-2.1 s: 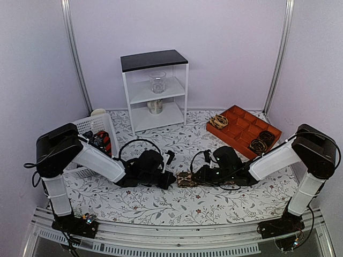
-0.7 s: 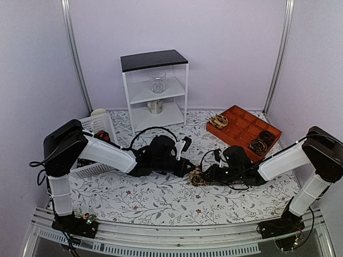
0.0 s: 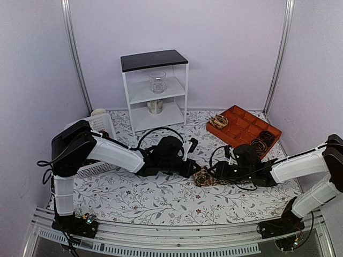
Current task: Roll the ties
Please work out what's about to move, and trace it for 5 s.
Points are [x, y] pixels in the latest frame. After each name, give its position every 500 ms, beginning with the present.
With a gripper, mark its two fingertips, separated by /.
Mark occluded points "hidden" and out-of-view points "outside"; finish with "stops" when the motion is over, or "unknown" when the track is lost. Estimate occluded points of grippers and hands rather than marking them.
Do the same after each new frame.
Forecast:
brown patterned tie: [209, 179] [209, 179] [209, 179] [204, 178] [194, 179] stops
robot's left gripper: [200, 169]/[200, 169] [201, 169]/[201, 169] [196, 166]/[197, 166] [180, 171]/[183, 172] [167, 173]/[176, 187] [178, 165]/[184, 185] [184, 175]/[185, 189] [184, 176]/[184, 187] [176, 171]/[179, 185] [172, 182]/[172, 182] [179, 180]/[179, 181]
robot's right gripper: [208, 171]/[215, 174] [203, 170]/[210, 173] [208, 176]/[214, 179] [204, 176]/[209, 178] [188, 176]/[192, 178] [188, 176]/[192, 178] [188, 176]/[192, 178] [190, 175]/[194, 177] [192, 176]/[196, 177] stops

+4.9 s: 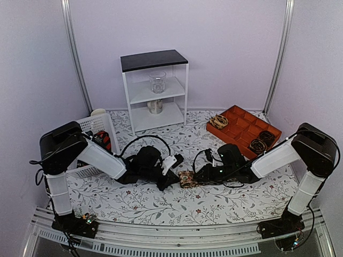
brown patterned tie: [196, 180] [189, 182] [189, 182] [191, 180] [194, 179] [200, 180] [205, 179] [200, 180] [193, 182] stops
robot's left gripper: [179, 180]/[179, 181] [165, 187]/[165, 187] [172, 188]/[172, 189] [178, 183]/[178, 183] [180, 181]/[180, 181] [184, 182]/[185, 182] [189, 179]/[189, 179] [184, 179]/[188, 186] [162, 181]/[167, 189] [166, 187]/[166, 188] [177, 183]/[177, 183]
robot's right gripper: [194, 177]/[197, 178] [187, 179]/[190, 180] [186, 180]/[189, 181] [188, 180]/[191, 180] [195, 180]/[197, 181] [202, 169]/[206, 170] [195, 169]/[203, 171] [200, 175]/[204, 177] [186, 179]/[190, 181] [188, 181]/[192, 183] [192, 182]/[197, 183]

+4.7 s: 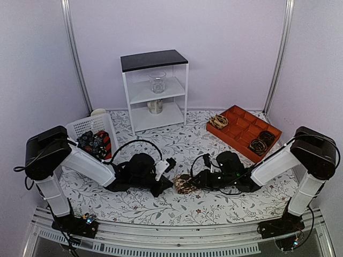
robot's left gripper: [172, 185]/[172, 185] [178, 182]/[179, 183] [180, 182]/[180, 183] [178, 180]/[182, 184] [176, 178]/[182, 187] [174, 183]/[182, 199] [182, 184]/[187, 196] [181, 185]/[184, 193] [179, 183]/[184, 194] [171, 180]/[177, 192] [171, 190]/[171, 190]
robot's right gripper: [190, 182]/[193, 183] [194, 178]/[200, 180] [188, 173]/[196, 175] [193, 179]/[199, 180] [197, 177]/[201, 179] [189, 179]/[192, 181] [189, 179]/[192, 181] [189, 177]/[195, 179] [187, 178]/[192, 180] [190, 178]/[194, 179] [192, 180]/[196, 180]

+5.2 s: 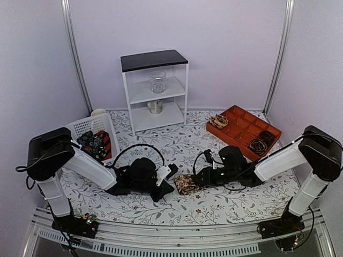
brown patterned tie: [190, 185] [191, 185] [191, 185] [194, 183] [198, 182] [200, 181] [203, 181] [204, 182] [204, 182] [211, 182] [215, 182]
robot's left gripper: [173, 190]/[173, 190] [174, 189]/[174, 189] [174, 188]/[175, 188] [174, 189]/[174, 189] [185, 180]/[185, 180] [187, 177]/[188, 177] [189, 178]/[190, 178] [191, 177]/[191, 177] [188, 175]/[190, 178] [179, 166]/[190, 170] [181, 167]/[193, 166]
robot's right gripper: [193, 179]/[197, 180] [189, 173]/[196, 174] [185, 181]/[192, 181] [195, 180]/[199, 180] [203, 178]/[206, 179] [204, 178]/[207, 180] [206, 173]/[213, 177] [197, 172]/[206, 174] [202, 175]/[208, 176] [214, 176]/[219, 177] [220, 179]/[223, 182]

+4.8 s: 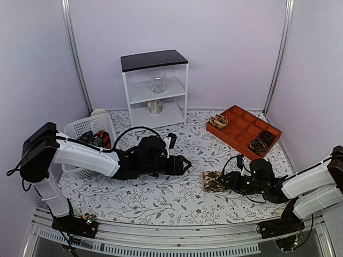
brown patterned tie: [215, 182] [216, 182] [217, 182] [218, 183] [217, 182] [212, 181] [202, 180] [195, 180] [194, 179] [190, 183] [182, 190]
robot's left gripper: [179, 164]/[190, 164] [188, 170]/[201, 169] [195, 178]/[207, 175] [205, 182]/[216, 175] [212, 183]/[220, 178] [201, 181]/[208, 178] [188, 180]/[196, 178] [182, 180]/[192, 176] [188, 183]/[196, 177] [190, 182]/[195, 180] [178, 188]/[181, 190]
robot's right gripper: [218, 179]/[222, 180] [221, 180]/[224, 182] [223, 180]/[227, 182] [223, 180]/[227, 182] [223, 177]/[229, 180] [221, 177]/[227, 180] [207, 175]/[212, 178] [203, 177]/[205, 178] [203, 178]/[205, 179] [202, 178]/[206, 180] [200, 181]/[206, 179]

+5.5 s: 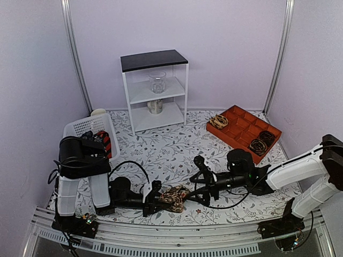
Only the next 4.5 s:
brown patterned tie: [174, 198] [173, 200] [171, 201] [169, 200] [168, 200] stops
robot's left gripper: [170, 200]/[170, 206] [168, 201]/[169, 210] [167, 200]/[168, 211] [167, 199]/[168, 210] [166, 199]/[168, 209] [166, 198]/[167, 208] [164, 197]/[166, 209] [159, 199]/[161, 208] stops
robot's right gripper: [186, 198]/[189, 181] [172, 200]/[172, 180] [173, 204]/[173, 187] [171, 211]/[173, 194] [167, 213]/[171, 193] [167, 211]/[172, 191] [168, 210]/[172, 194] [167, 211]/[171, 193] [166, 211]/[172, 192] [166, 206]/[169, 195]

